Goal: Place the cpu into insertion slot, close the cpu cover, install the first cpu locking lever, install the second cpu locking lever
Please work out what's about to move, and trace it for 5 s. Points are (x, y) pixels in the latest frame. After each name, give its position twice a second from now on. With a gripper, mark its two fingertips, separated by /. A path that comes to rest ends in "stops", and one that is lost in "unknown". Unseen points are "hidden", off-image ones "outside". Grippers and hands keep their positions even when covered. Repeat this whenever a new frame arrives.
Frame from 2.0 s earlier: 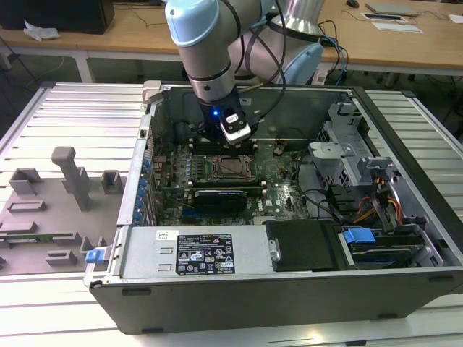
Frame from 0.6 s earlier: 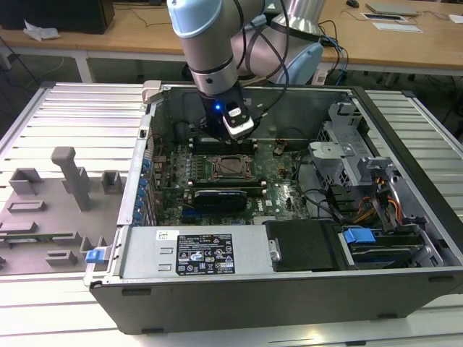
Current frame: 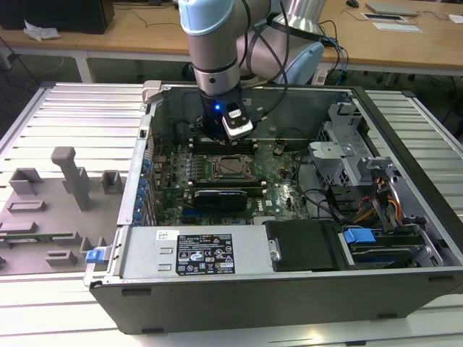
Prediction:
gripper: (231, 152)/(231, 152) (231, 151)/(231, 151) (231, 150)/(231, 150) (228, 153)/(228, 153) (228, 159)/(228, 159) (228, 162)/(228, 162) (228, 162)/(228, 162) (232, 162)/(232, 162) (232, 164)/(231, 164) (232, 165)/(231, 165) (232, 160)/(232, 160)

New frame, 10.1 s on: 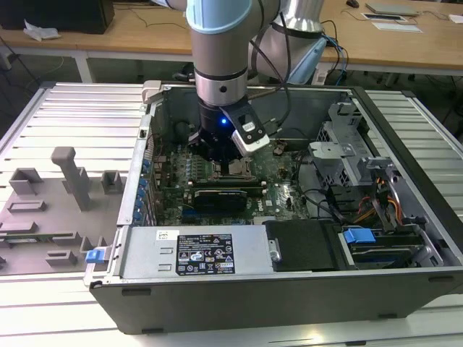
gripper: (225, 173)/(225, 173) (222, 175)/(222, 175) (219, 177)/(219, 177) (217, 179)/(217, 179) (215, 179)/(215, 179) (214, 178)/(214, 178) (213, 178)/(213, 178) (212, 178)/(212, 178) (212, 175)/(211, 175) (212, 169)/(212, 169) (219, 172)/(219, 172)

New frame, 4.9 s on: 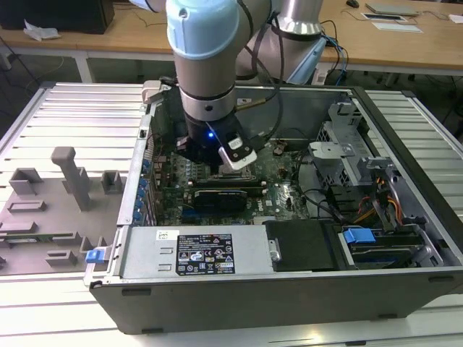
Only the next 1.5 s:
gripper: (217, 172)/(217, 172) (230, 172)/(230, 172) (234, 163)/(233, 163) (234, 160)/(233, 160)

